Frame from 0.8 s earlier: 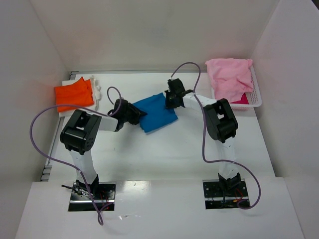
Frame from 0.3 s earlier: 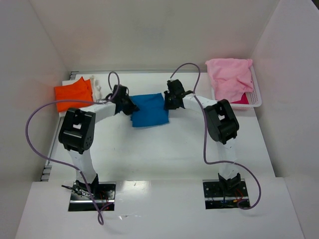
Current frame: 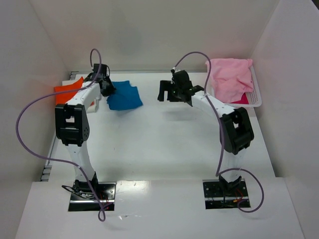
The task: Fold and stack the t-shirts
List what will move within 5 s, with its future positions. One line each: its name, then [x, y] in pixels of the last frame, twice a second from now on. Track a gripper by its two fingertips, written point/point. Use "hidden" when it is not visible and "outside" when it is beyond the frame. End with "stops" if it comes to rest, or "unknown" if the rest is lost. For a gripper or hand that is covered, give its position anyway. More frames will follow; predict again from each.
folded blue t-shirt: [124, 96] [103, 91] [88, 89] [82, 91] [74, 96] [74, 97] [73, 97] [72, 98] [72, 97] [74, 97] [77, 97]
robot's left gripper: [115, 93]/[115, 93] [96, 94]/[96, 94] [77, 84]/[77, 84] [66, 89]/[66, 89] [60, 101]/[60, 101] [58, 101]/[65, 96] [53, 79]/[69, 71] [73, 100]/[86, 94] [68, 88]/[75, 83] [79, 95]/[79, 95] [86, 91]/[88, 90]
robot's right gripper: [158, 99]/[173, 99] [161, 104]/[175, 104] [161, 106]/[175, 107] [160, 110]/[174, 110] [159, 112]/[172, 112] [157, 114]/[171, 114] [159, 114]/[173, 115] [163, 115]/[177, 116] [163, 116]/[178, 117] [163, 119]/[177, 119] [163, 119]/[177, 119]

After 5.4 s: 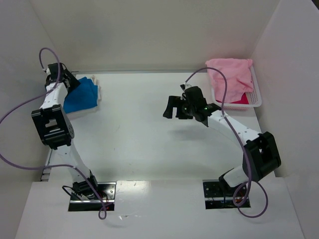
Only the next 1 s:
robot's left gripper: [69, 94]/[78, 85] [76, 73]/[90, 66] [105, 91]/[120, 89]
robot's right gripper: [164, 115]/[178, 116] [181, 79]/[197, 85] [207, 79]/[223, 87]

